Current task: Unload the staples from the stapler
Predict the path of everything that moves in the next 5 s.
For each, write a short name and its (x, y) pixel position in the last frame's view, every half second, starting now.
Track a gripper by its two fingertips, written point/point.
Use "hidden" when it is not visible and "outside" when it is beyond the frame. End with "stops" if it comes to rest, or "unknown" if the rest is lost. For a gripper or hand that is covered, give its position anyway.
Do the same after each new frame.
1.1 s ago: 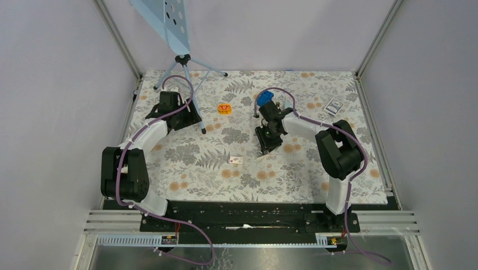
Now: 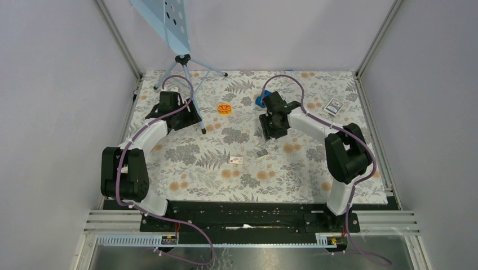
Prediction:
left gripper: (201, 120)/(192, 101) (199, 120)/(190, 100) (197, 119)/(188, 99) (196, 119)/(186, 97) stops
right gripper: (267, 139)/(275, 138) (260, 140)/(268, 138) (254, 140)/(261, 138) (248, 141)/(254, 139) (241, 141)/(247, 139) (240, 142)/(248, 138) (250, 140)/(263, 136) (255, 146)/(268, 141) (258, 153)/(270, 149) stops

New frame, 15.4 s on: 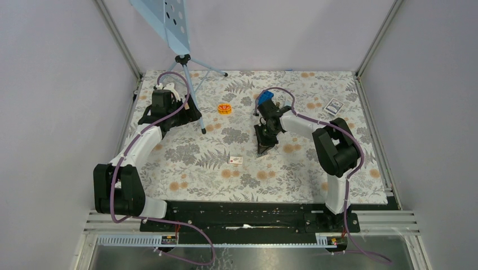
right gripper: (258, 154)/(261, 153) (259, 153)/(262, 152) (259, 152)/(262, 151) (259, 152)/(262, 151) (258, 153)/(261, 152) (257, 154)/(260, 152) (257, 154)/(260, 153) (255, 153)/(259, 152) (257, 148)/(262, 147) (262, 144)/(268, 142) (262, 148)/(270, 145)

